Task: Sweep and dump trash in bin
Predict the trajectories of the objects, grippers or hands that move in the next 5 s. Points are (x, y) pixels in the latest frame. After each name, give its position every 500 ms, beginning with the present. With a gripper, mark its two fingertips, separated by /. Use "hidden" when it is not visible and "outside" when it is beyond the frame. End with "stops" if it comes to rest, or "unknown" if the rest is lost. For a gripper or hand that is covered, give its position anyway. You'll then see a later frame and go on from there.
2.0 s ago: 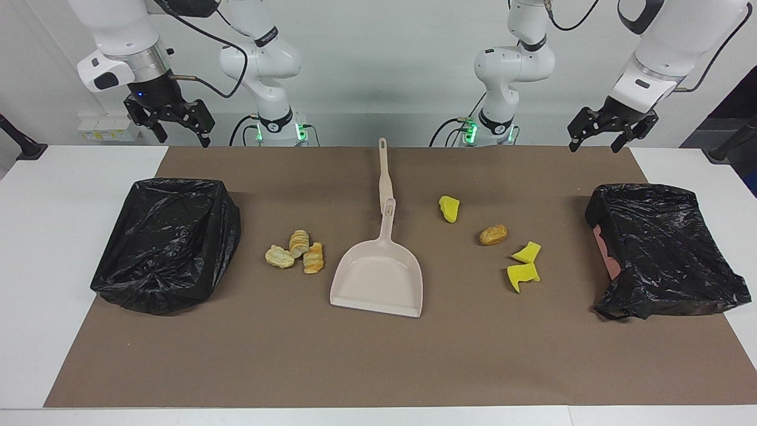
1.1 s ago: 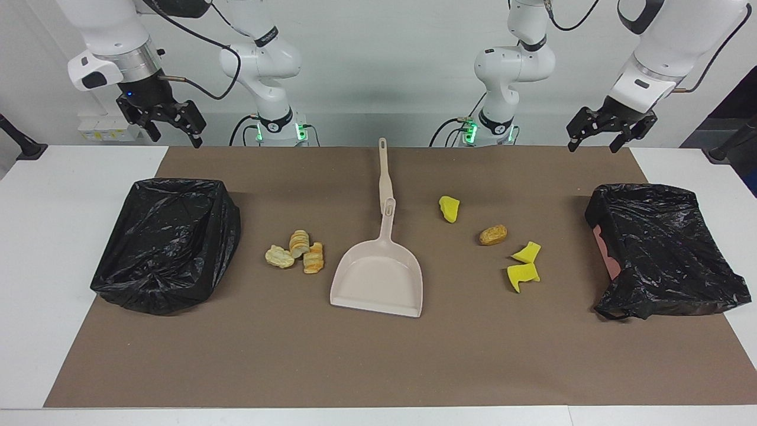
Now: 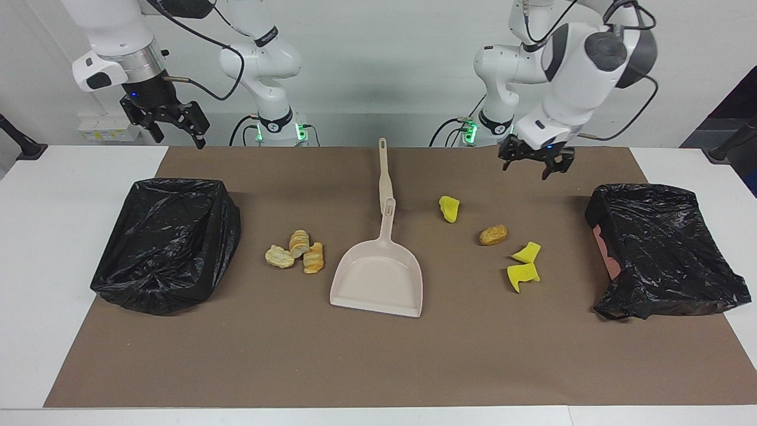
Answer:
beige hand brush: (386, 179) (386, 179) (386, 179) (386, 179) (386, 179) (388, 185) (413, 188) (458, 207) (507, 223) (552, 241) (569, 248)
robot's left gripper: (506, 169)/(543, 177) (453, 178)/(485, 187) (392, 175)/(422, 182) (371, 167)/(400, 172) (373, 167)/(398, 171) (384, 171)/(392, 172) (406, 170)/(414, 170) (449, 189)/(458, 188) (499, 201)/(508, 202) (551, 214)/(561, 215) (565, 233)/(574, 235)
robot's right gripper: (161, 141)/(200, 147) (160, 144)/(199, 150) (161, 144)/(201, 149) (167, 147)/(207, 151) (169, 146)/(209, 149) (169, 147)/(209, 150) (173, 147)/(213, 150) (244, 163)/(282, 167) (321, 203)/(356, 208) (370, 227)/(403, 229) (372, 221)/(404, 223)

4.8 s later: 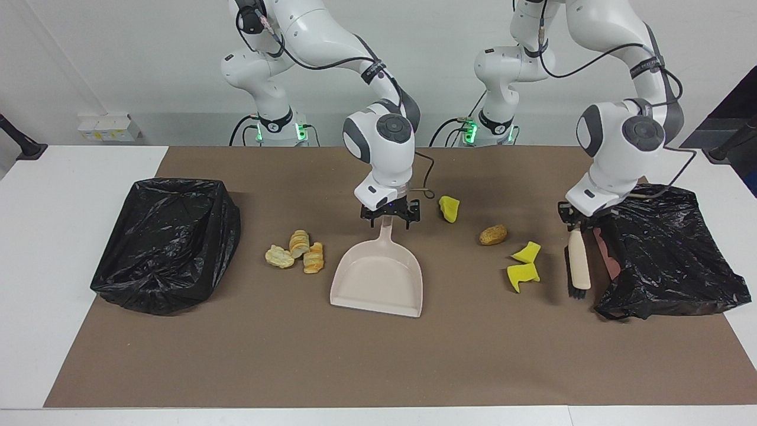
beige dustpan: (377, 267) (377, 267) (378, 267) (379, 269) (381, 264) (383, 238) (392, 223) stops
beige hand brush: (577, 254) (557, 241) (533, 229) (500, 222) (487, 225) (519, 250) (548, 276) (534, 264) (506, 240) (453, 220) (426, 212)
yellow sponge chunk: (450, 208) (450, 208) (450, 208) (450, 208) (450, 208) (450, 208) (450, 208) (450, 208) (450, 208) (432, 203) (413, 199)
yellow sponge wedge: (528, 252) (525, 251) (515, 250) (483, 247) (466, 251) (467, 253) (467, 253) (467, 253) (462, 252) (410, 239) (385, 226)
notched yellow sponge piece: (523, 276) (523, 276) (523, 276) (523, 276) (523, 276) (523, 276) (522, 275) (512, 265) (487, 245) (436, 227) (407, 222)
brown oval bread piece: (493, 234) (493, 234) (491, 233) (480, 228) (462, 228) (463, 228) (464, 228) (464, 228) (464, 228) (424, 214) (396, 209)
robot's left gripper: (571, 229)/(580, 230) (557, 217)/(566, 219) (536, 203)/(544, 205) (494, 200)/(503, 201) (479, 203)/(487, 204) (518, 217)/(527, 218) (553, 257)/(563, 260) (541, 238)/(550, 241) (509, 215)/(517, 218) (458, 198)/(466, 200) (421, 188)/(428, 190)
robot's right gripper: (373, 226)/(405, 227) (373, 220)/(403, 222) (377, 222)/(393, 223) (377, 224)/(388, 224) (336, 222)/(346, 216) (331, 214)/(335, 205) (347, 213)/(350, 204) stops

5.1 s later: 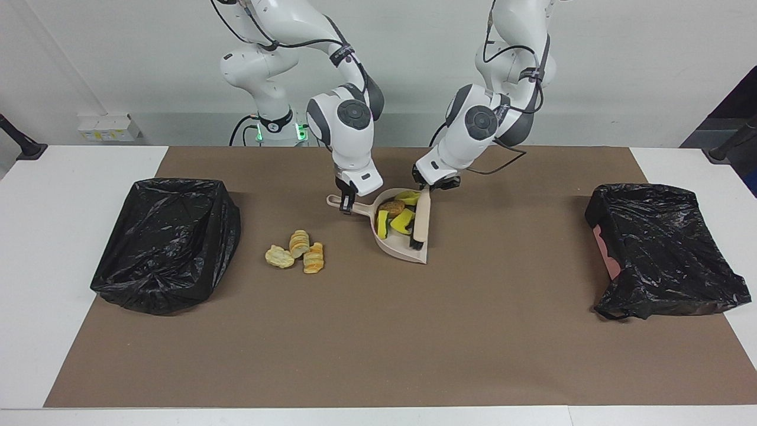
beige dustpan: (392, 224) (392, 224) (380, 226) (339, 228) (252, 224) (155, 212) (127, 205) (114, 207) (104, 190) (103, 161) (144, 170)
beige hand brush: (422, 211) (459, 211) (477, 209) (458, 202) (418, 186) (408, 180) stops
yellow sponge chunk: (409, 199) (412, 202) (403, 205) (367, 206) (286, 200) (195, 191) (181, 190) (190, 196) (190, 198) (189, 198) hidden
yellow sponge wedge: (382, 224) (382, 224) (368, 226) (322, 226) (231, 219) (133, 207) (119, 207) (132, 217) (146, 216) (162, 207) hidden
notched yellow sponge piece: (403, 221) (408, 224) (398, 229) (356, 232) (266, 227) (168, 215) (151, 213) (157, 220) (165, 222) stops
brown oval bread piece: (392, 208) (392, 208) (380, 210) (340, 211) (255, 204) (162, 192) (151, 191) (167, 199) (164, 199) (161, 198) hidden
robot's left gripper: (422, 188)/(430, 190) (453, 181)/(461, 183) (484, 188)/(493, 189) (452, 182)/(460, 183) (412, 168)/(420, 168) (400, 165)/(414, 165) (411, 180)/(440, 179) (463, 211)/(493, 214) (524, 228)/(556, 230) (565, 219)/(600, 222) (590, 194)/(629, 195)
robot's right gripper: (347, 214)/(349, 205) (347, 214)/(349, 205) (340, 215)/(343, 206) (287, 208)/(293, 199) (193, 199)/(201, 190) (81, 183)/(91, 174) (51, 189)/(57, 178) (44, 194)/(46, 183) (36, 182)/(37, 170) (25, 140)/(27, 128) (80, 147)/(83, 136)

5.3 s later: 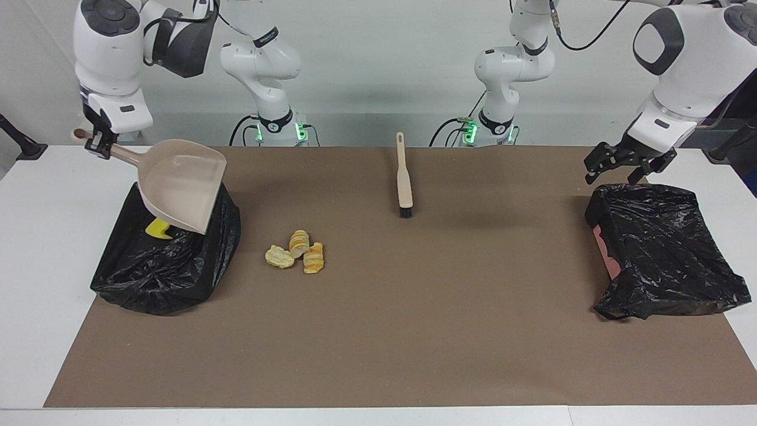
beige dustpan: (172, 181) (229, 219) (291, 241) (341, 268) (398, 295) (421, 302) stops
robot's left gripper: (591, 181)/(630, 181) (590, 161)/(629, 161) (586, 160)/(625, 160) (584, 157)/(622, 158) (582, 165)/(620, 166) (576, 167)/(615, 168) (577, 169)/(616, 170) (573, 177)/(612, 179) (536, 210)/(573, 215) (481, 239)/(515, 243) (424, 244)/(456, 243)
robot's right gripper: (104, 157)/(110, 146) (171, 172)/(182, 165) (262, 189)/(275, 186) (327, 212)/(340, 211) (392, 242)/(404, 241) (411, 252)/(423, 251) (408, 251)/(419, 250) (397, 241)/(427, 239) (383, 199)/(418, 196) (388, 160)/(417, 156) (386, 160)/(413, 157)

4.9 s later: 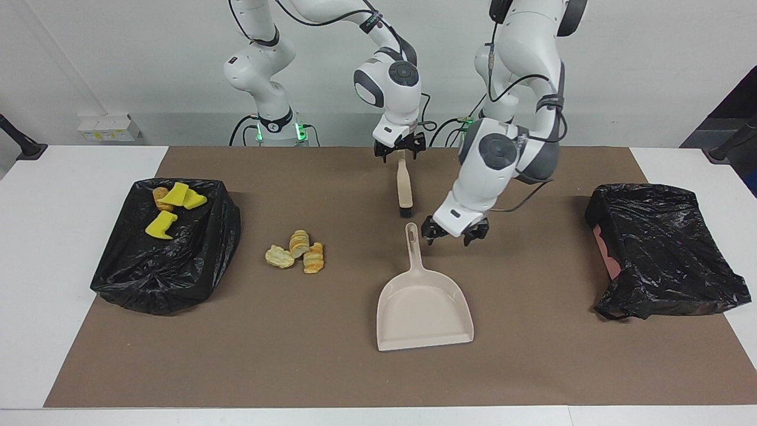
beige dustpan: (423, 298) (424, 299) (433, 308) (457, 325) (459, 312) (440, 274) (406, 250) (385, 241) (379, 247) (389, 260) (432, 272)
beige hand brush: (403, 178) (403, 178) (403, 180) (387, 186) (337, 199) (270, 217) (266, 232) (305, 232) (336, 221) (351, 206) (352, 180)
croissant piece: (279, 257) (279, 257) (279, 257) (279, 257) (279, 257) (279, 257) (287, 257) (322, 251) (355, 257) (385, 275) (433, 293)
croissant piece: (299, 243) (299, 243) (299, 243) (299, 243) (299, 243) (299, 243) (304, 242) (333, 228) (361, 226) (386, 238) (428, 249)
croissant piece: (313, 258) (313, 258) (313, 258) (313, 258) (313, 258) (313, 258) (317, 257) (342, 248) (367, 247) (390, 257) (434, 271)
robot's left gripper: (431, 243)/(464, 244) (394, 246)/(419, 244) (412, 253)/(422, 252) (446, 267)/(457, 268) (489, 261)/(501, 268) (495, 244)/(500, 254) (454, 225)/(457, 235) (429, 215)/(433, 223) (423, 216)/(426, 225) (436, 237)/(441, 246) (487, 251)/(491, 261)
robot's right gripper: (386, 161)/(413, 158) (390, 156)/(411, 154) (396, 158)/(404, 158) (387, 163)/(395, 162) (337, 169)/(346, 170) (271, 187)/(280, 188) (261, 202)/(270, 202) (298, 207)/(306, 206) (342, 199)/(350, 197) (341, 175)/(349, 174) (351, 151)/(360, 152)

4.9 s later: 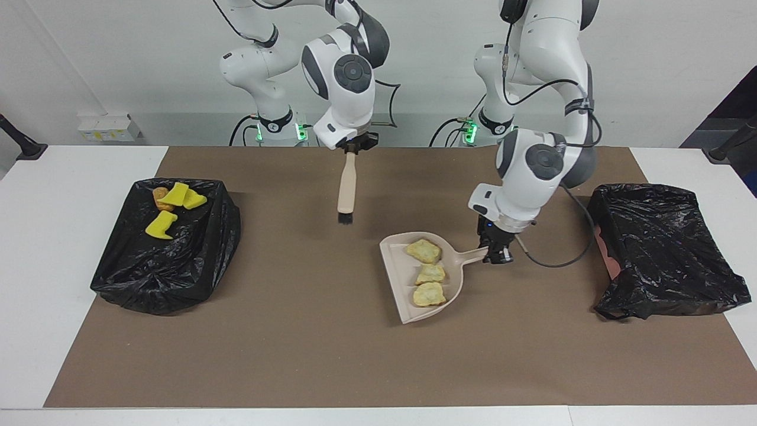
beige dustpan: (428, 275) (462, 256) (517, 228) (579, 214) (646, 211) (700, 214) (728, 222) (706, 216) (634, 217) (539, 222) (484, 237)
beige hand brush: (348, 181) (382, 175) stops
croissant piece: (429, 295) (457, 278) (505, 251) (568, 234) (639, 232) (686, 237) (649, 271) stops
croissant piece: (423, 251) (457, 233) (514, 210) (575, 196) (636, 189) (678, 190) (654, 223) (666, 224) hidden (662, 226) (662, 226)
croissant piece: (431, 273) (462, 258) (514, 234) (575, 219) (642, 213) (686, 216) (649, 246) (641, 245) hidden (641, 245) (641, 245)
robot's left gripper: (481, 251)/(486, 261) (522, 241)/(526, 252) (580, 228)/(583, 239) (646, 215)/(649, 225) (717, 192)/(722, 203) outside outside outside (692, 170)/(702, 180) (588, 176)/(597, 184) (508, 184)/(519, 190)
robot's right gripper: (346, 152)/(355, 153) (377, 151)/(385, 150) (379, 158)/(387, 158) (377, 161)/(389, 161) (376, 164)/(404, 163) (353, 186)/(385, 188) (292, 211)/(328, 213) (211, 210)/(250, 213) (156, 167)/(198, 171) (156, 144)/(199, 147) (154, 144)/(196, 148)

